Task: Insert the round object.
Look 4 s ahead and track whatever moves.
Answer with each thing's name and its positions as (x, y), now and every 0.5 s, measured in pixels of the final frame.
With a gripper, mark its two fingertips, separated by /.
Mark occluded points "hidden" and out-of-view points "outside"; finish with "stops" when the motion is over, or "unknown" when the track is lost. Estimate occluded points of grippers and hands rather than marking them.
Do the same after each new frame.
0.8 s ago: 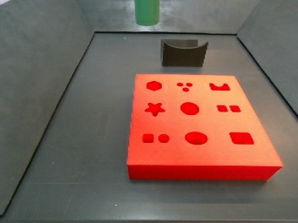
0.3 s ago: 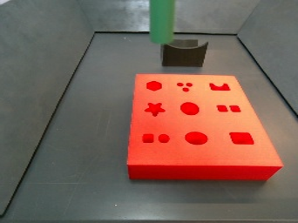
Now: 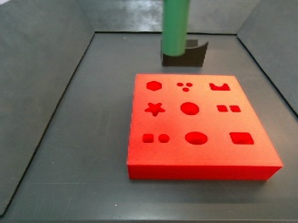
green cylinder: (176, 19) (194, 21) (201, 37) (202, 57) (200, 68) (199, 79) (197, 88) (194, 98) (191, 108)
gripper: outside (209, 1)/(179, 2) (214, 26)/(186, 26) (216, 50)/(191, 47) (218, 63)/(192, 61) (216, 71)/(192, 69) (210, 82)/(187, 80) (204, 96)/(183, 94) (202, 103)/(182, 102)

